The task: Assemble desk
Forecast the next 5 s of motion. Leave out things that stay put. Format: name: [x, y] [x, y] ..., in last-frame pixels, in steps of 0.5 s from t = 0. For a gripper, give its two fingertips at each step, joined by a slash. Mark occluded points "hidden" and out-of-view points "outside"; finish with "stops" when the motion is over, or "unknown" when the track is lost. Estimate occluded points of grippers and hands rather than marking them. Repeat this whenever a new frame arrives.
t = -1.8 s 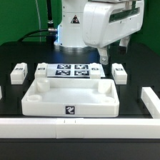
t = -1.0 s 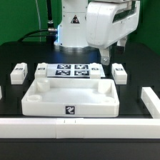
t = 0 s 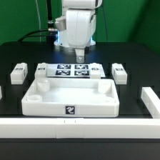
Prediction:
white square tabletop: [71, 97] [71, 97] [71, 97] [71, 97] [74, 98] [77, 99] [99, 106] [105, 107] stops
gripper: [82, 61]/[85, 54] [70, 75]/[73, 66] [71, 89]/[74, 79] [72, 85]/[73, 83] [72, 85]/[72, 84] [73, 87]/[73, 86] [96, 94]/[96, 93] [98, 94]/[98, 93] [98, 98]/[97, 89] [99, 100]/[97, 88] [110, 82]/[112, 72]

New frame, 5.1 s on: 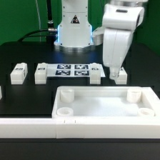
white table leg: [120, 74] [120, 74] [120, 74] [120, 74] [120, 74] [120, 74] [120, 74] [120, 73] [122, 72] [123, 71] [126, 55]
gripper: [115, 77]/[119, 68] [126, 70]/[138, 63] [122, 67]/[143, 64] [116, 68]/[138, 65] [116, 68]/[139, 64] [112, 67]/[134, 66] [111, 71]/[133, 70] [112, 76]/[133, 75] [118, 75]/[127, 75] [119, 68]/[129, 68] [120, 43]/[131, 42]

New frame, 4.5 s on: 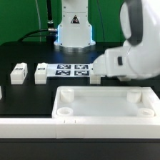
white table leg: [123, 71] [126, 55] [128, 38] [130, 37] [137, 28] [144, 34] [152, 46] [156, 60] [155, 71] [152, 81] [150, 87]
gripper: [119, 68]/[129, 68] [120, 43]/[131, 42] [124, 33]/[136, 32] [125, 31]/[138, 30] [133, 10]/[148, 9] [135, 17]/[151, 16] [147, 33]/outside [151, 47]/outside [153, 64]/outside [146, 68]/outside [145, 75]/[159, 73]

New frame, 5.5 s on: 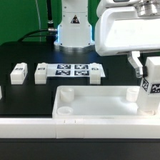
gripper: [148, 76]/outside [139, 77]/outside [136, 73]/outside [134, 70]/outside [136, 69]/outside [146, 71]/outside [146, 70]/outside [141, 69]/[156, 72] [143, 68]/[153, 73] [151, 66]/[157, 71] [140, 68]/outside

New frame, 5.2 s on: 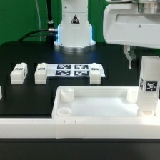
gripper: [138, 68]/outside [136, 71]/outside [145, 71]/outside [151, 69]/outside [151, 68]/outside [142, 67]/outside [133, 73]/outside [139, 72]/outside [141, 72]/[158, 73] [141, 71]/[152, 75] [146, 70]/[152, 74]

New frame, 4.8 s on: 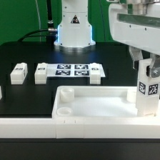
white table leg: [148, 88] [149, 88] [149, 88] [149, 88] [150, 88] [150, 88] [150, 89] [152, 89] [151, 89] [149, 89] [149, 89]
gripper: [142, 70]/[151, 75] [141, 68]/[157, 77] [135, 71]/outside [135, 74]/outside [144, 74]/outside [145, 72]/[159, 76] [147, 72]/[155, 77] [153, 73]/[154, 78] [146, 72]/outside [143, 73]/outside [134, 75]/outside

